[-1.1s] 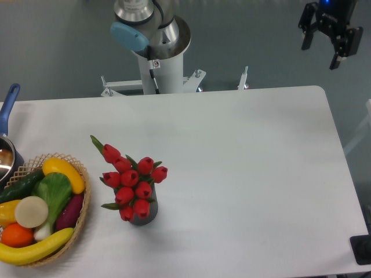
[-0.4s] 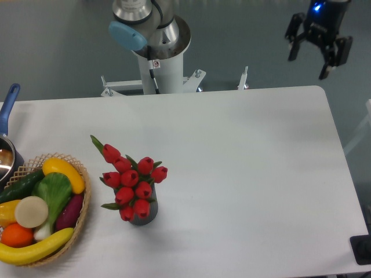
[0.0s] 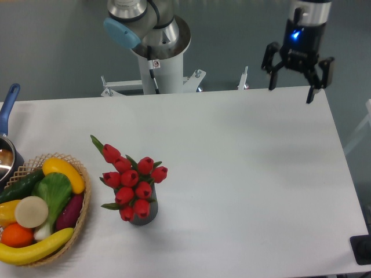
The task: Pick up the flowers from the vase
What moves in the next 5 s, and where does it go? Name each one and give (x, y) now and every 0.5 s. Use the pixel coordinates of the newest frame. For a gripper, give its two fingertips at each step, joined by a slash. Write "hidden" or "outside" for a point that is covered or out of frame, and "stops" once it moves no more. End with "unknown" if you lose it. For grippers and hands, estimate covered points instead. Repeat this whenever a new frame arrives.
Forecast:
red tulip bouquet: (132, 182) (132, 182) (132, 182) (132, 182) (132, 182) (132, 182) (132, 182) (131, 182) (125, 181) (121, 182) (122, 176)
gripper: (307, 102)/(272, 91) (283, 125)/(246, 114) (240, 137)/(204, 122) (207, 154)/(175, 135) (171, 165)/(144, 143) (161, 174)/(136, 150) (159, 184)/(134, 159) (152, 193)/(127, 167) (141, 197)/(118, 170) (134, 193)/(121, 177) (133, 190)/(125, 180)

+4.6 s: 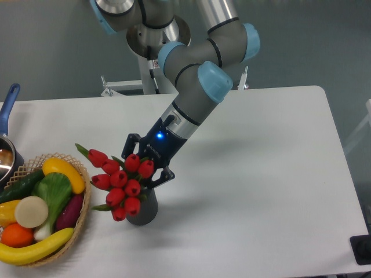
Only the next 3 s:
red tulip bouquet: (121, 182) (122, 174) (124, 167) (131, 156) (148, 143) (174, 132) (197, 124)
gripper: (133, 192)/(122, 178) (133, 190)/(125, 180) (136, 178)/(125, 168) (137, 167)/(125, 157) (154, 156)/(140, 146) (171, 149)/(156, 139) (206, 139)/(190, 130)

